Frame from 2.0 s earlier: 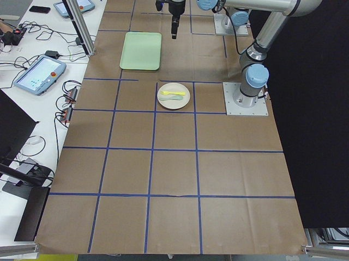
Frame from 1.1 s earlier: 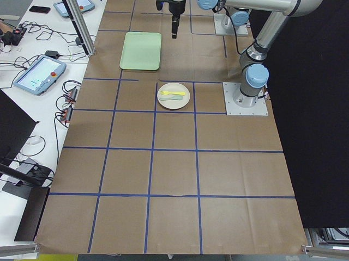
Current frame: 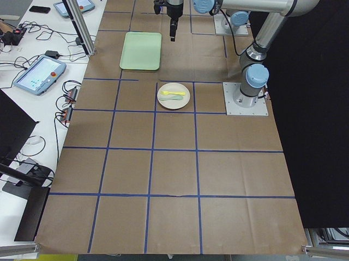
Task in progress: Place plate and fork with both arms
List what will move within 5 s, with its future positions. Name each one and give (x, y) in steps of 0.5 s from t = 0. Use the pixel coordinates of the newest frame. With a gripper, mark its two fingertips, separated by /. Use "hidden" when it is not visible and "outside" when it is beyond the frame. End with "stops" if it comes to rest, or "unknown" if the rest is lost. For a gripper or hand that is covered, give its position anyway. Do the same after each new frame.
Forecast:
robot's left gripper: (173, 42)/(175, 31) (171, 50)/(174, 39) (172, 71)/(173, 59) (175, 94)/(176, 80) (172, 108)/(172, 94) (171, 112)/(170, 99) (171, 114)/(171, 102) (174, 113)/(173, 107) stops

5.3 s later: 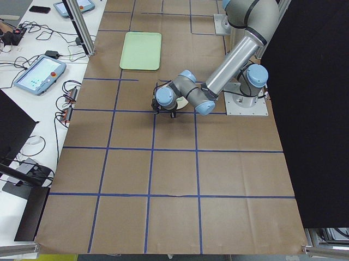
round white plate: (173, 96) (172, 95) (167, 87) (156, 71) (148, 59) (145, 54) (141, 49) stops
yellow plastic fork: hidden hidden (170, 90) hidden hidden hidden hidden hidden hidden (141, 48) (141, 48)
pale green spoon: (172, 98) (171, 97) (168, 94) hidden hidden hidden hidden hidden hidden (140, 52) (140, 52)
robot's left gripper: (175, 110)/(175, 109) (174, 110)/(174, 109) (169, 101)/(169, 100) (160, 81)/(160, 81) (150, 68)/(150, 68) (147, 64)/(147, 63) (143, 61)/(143, 61) (141, 60)/(141, 59) (141, 60)/(141, 55) (149, 53)/(150, 44) (172, 50)/(172, 38)

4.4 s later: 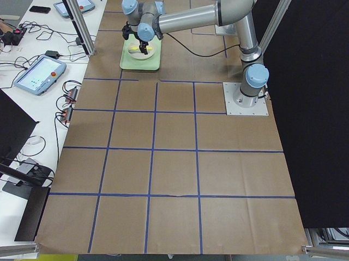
robot's left gripper: (147, 55)/(147, 46) (169, 49)/(169, 38) (178, 49)/(178, 38) (175, 45)/(176, 35) stops
robot's right gripper: outside outside outside outside (141, 16)/(142, 8) (135, 31)/(136, 23) (137, 39)/(138, 31) (139, 44)/(139, 37) (139, 45)/(140, 40) (140, 47)/(141, 43) (141, 49)/(141, 45)

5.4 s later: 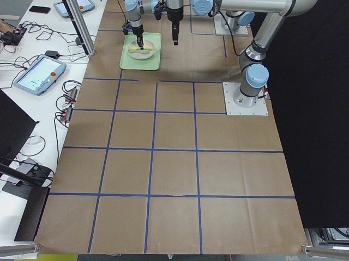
yellow plastic fork: (141, 48) (141, 48) (141, 47) (141, 44) (141, 41) (141, 34) (141, 31) (142, 34) (144, 37) stops
robot's right gripper: (142, 50)/(142, 47) (142, 51)/(142, 47) (142, 51)/(142, 49) (142, 50)/(142, 49) (142, 46)/(142, 44) (143, 38)/(143, 36) (144, 33)/(144, 32) (146, 38)/(146, 36) (145, 39)/(146, 37) (142, 35)/(144, 27) (146, 16)/(147, 8)

